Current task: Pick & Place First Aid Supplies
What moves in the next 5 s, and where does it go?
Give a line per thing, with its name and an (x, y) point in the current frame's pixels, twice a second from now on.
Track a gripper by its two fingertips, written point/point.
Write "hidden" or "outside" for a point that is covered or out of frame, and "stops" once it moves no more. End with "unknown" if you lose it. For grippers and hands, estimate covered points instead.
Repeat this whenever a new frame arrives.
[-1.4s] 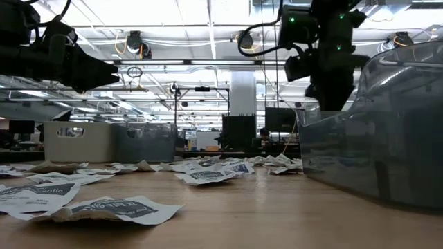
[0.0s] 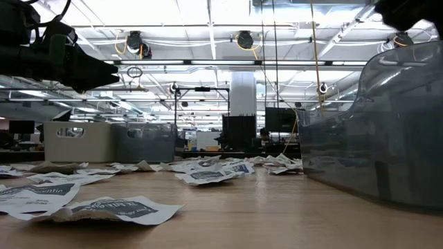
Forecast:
robot's right gripper: outside outside outside outside outside outside/(433, 80) (372, 79)/(355, 85) (333, 96)/(319, 94) (307, 108)/(302, 105) (303, 122)/(306, 120) (293, 119)/(303, 119)

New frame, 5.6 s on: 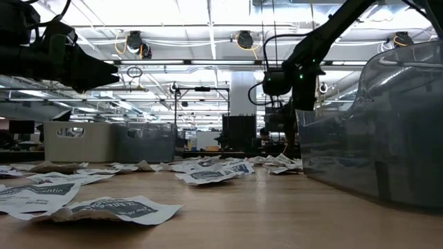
small white packet: (302, 161) (303, 161) (312, 146) (322, 128) (331, 114) hidden hidden hidden hidden hidden hidden
robot's right gripper: (294, 143)/(304, 143) (300, 155)/(310, 154) (311, 144)/(312, 144) (325, 119)/(325, 119) (335, 101)/(335, 101) (385, 80)/(385, 80) outside outside outside outside outside

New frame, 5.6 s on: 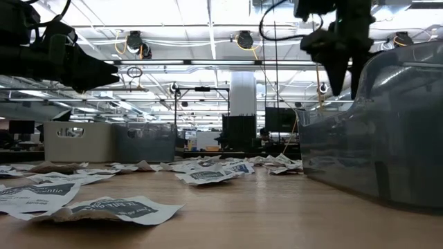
small white packet: (284, 160) (284, 160) (284, 160) (284, 160) (284, 160) (285, 161) (285, 152) (288, 129) (295, 111) (295, 107) hidden
robot's right gripper: (338, 91)/(354, 93) (328, 102)/(343, 102) (296, 115)/(309, 115) (275, 122)/(287, 122) (277, 145)/(290, 144) (281, 153)/(289, 153) (287, 152)/(287, 152) (280, 122)/(280, 122) (295, 106)/(295, 106) (303, 97)/(303, 97) (364, 80)/(365, 80)

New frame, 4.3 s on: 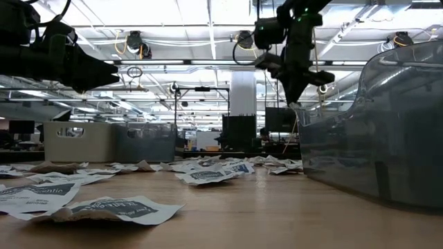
robot's right gripper: (294, 103)/(294, 103) (335, 88)/(335, 88) (422, 64)/(422, 64) outside outside outside outside outside (383, 64)/(396, 69) (339, 82)/(351, 85) (322, 100)/(332, 102)

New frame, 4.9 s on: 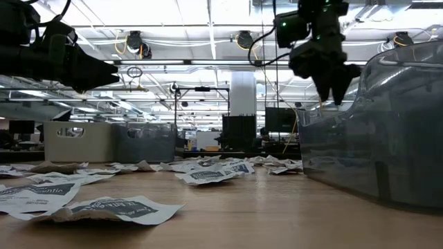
small white packet: (280, 163) (280, 163) (280, 163) (280, 163) (280, 164) (281, 160) (282, 150) (283, 146) (291, 128) (299, 100) (346, 76)
small white packet: (262, 160) (262, 160) (262, 160) (262, 160) (262, 160) (262, 158) (262, 153) (262, 149) (262, 142) (260, 156) (259, 161)
robot's right gripper: (328, 96)/(339, 98) (292, 112)/(299, 114) (278, 115)/(285, 116) (285, 135)/(292, 135) (281, 152)/(288, 152) (282, 161)/(287, 159) (281, 150)/(281, 150) (281, 144)/(281, 144) (289, 128)/(290, 128) (291, 105)/(291, 105) (330, 76)/(330, 76)

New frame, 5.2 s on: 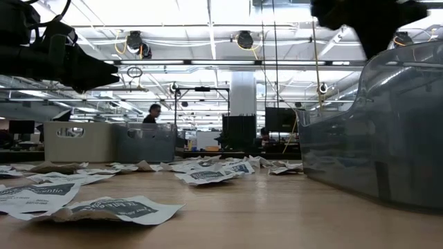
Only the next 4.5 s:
robot's right gripper: (367, 67)/(367, 67) outside outside outside outside outside/(428, 95) (380, 85)/(350, 88) (330, 91)/(308, 92) (291, 101)/(274, 102) (269, 116)/(253, 116)

